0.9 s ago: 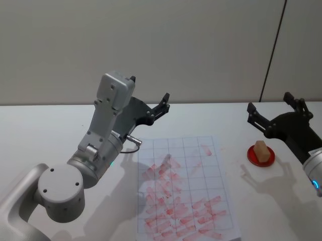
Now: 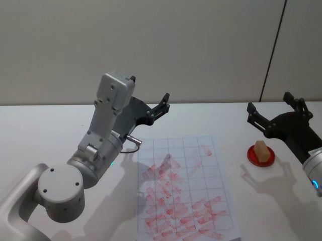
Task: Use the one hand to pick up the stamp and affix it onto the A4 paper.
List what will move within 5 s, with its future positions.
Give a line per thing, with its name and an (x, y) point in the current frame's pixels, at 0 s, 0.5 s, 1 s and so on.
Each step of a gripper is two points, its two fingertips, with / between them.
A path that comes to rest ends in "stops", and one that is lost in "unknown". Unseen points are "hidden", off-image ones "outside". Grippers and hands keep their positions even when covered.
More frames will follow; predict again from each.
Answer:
wooden stamp: (262, 152) (262, 152) (262, 152) (262, 152) (262, 152) (262, 151) (265, 152) (266, 154) (260, 140) (255, 126) (235, 139)
right gripper: (251, 103)/(287, 93) (247, 110)/(284, 103) (245, 124)/(282, 119) (244, 140)/(280, 137) (247, 144)/(275, 142) (254, 149)/(269, 146) (260, 150)/(271, 148) (261, 152)/(272, 150) (256, 138)/(267, 136) (251, 125)/(263, 123) (231, 138)/(242, 135)

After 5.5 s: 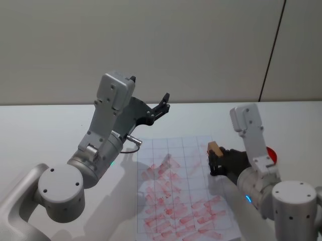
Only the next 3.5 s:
wooden stamp: (215, 152) (213, 156) (211, 160) (216, 156) (230, 141) (243, 131) (253, 140) (263, 148)
right gripper: (211, 151)/(221, 148) (209, 154)/(220, 152) (207, 158)/(218, 156) (212, 155)/(222, 152) (225, 140)/(236, 138) (238, 129)/(249, 127) (248, 137)/(260, 135) (259, 144)/(271, 142)

